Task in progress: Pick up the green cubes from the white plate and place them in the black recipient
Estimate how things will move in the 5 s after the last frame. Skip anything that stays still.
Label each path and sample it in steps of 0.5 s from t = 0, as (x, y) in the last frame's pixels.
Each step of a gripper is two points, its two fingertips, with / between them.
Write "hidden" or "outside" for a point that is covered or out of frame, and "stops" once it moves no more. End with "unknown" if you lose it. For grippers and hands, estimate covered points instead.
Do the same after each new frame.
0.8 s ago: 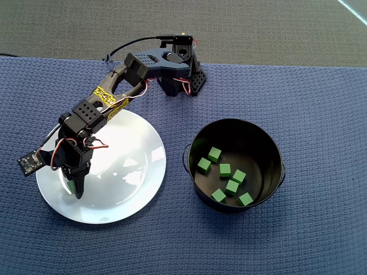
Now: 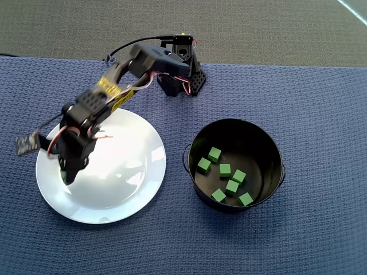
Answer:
green cube: (67, 174) (159, 156) (217, 165) (218, 184) stops
green cube: hidden (67, 155) (67, 155) (67, 155) (67, 155) (67, 155) (67, 155) (67, 156) (71, 154) (116, 149) (199, 153)
gripper: (63, 176)/(63, 178) (145, 155)/(146, 156) (223, 162)/(227, 166) (161, 150)/(172, 163) (76, 138)/(82, 151) (66, 146)/(68, 161) (71, 148)/(66, 162) (67, 154)/(62, 167) (68, 153)/(67, 155) (108, 146)/(107, 148) (214, 154)/(215, 156)

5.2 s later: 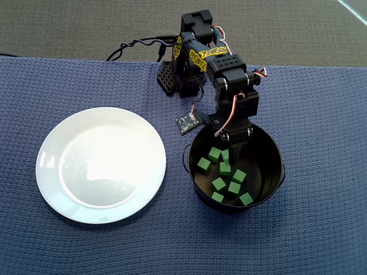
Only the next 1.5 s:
green cube: (228, 156) (210, 184) stops
gripper: (227, 156)/(228, 158) (205, 147)/(207, 153) (174, 120)/(174, 120) (170, 117)/(170, 117)

